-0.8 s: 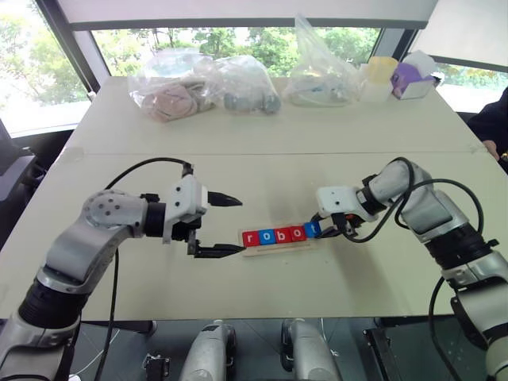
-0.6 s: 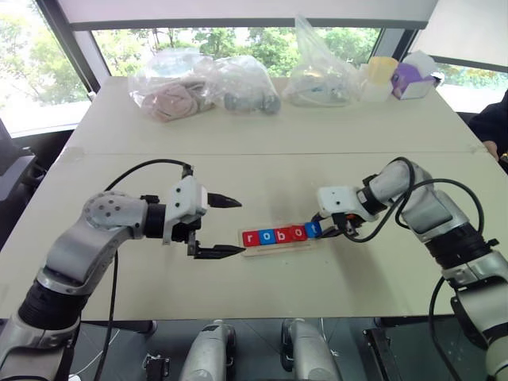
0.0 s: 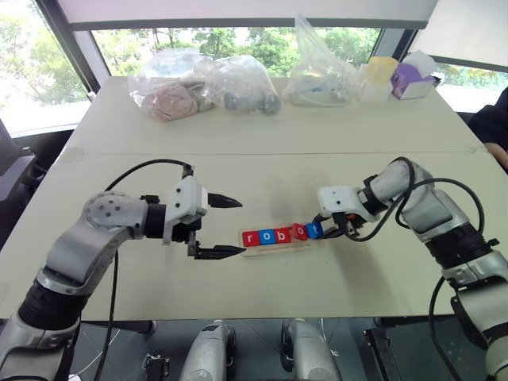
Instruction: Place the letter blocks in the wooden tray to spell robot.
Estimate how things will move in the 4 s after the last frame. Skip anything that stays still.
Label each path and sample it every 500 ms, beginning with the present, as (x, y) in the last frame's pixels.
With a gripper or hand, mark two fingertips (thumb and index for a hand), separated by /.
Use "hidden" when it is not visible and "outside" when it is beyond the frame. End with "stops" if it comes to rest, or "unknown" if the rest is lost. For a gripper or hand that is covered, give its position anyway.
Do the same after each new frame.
right gripper: (312, 223)/(317, 237) (311, 218)/(317, 233) (312, 221)/(317, 236) (310, 224)/(315, 238) (304, 217)/(315, 249) (320, 196)/(322, 228) (322, 193)/(321, 225) (320, 196)/(319, 228) (329, 190)/(327, 224)
human hand: (506, 157)/(506, 167) (494, 143)/(491, 152) outside outside outside outside outside outside outside

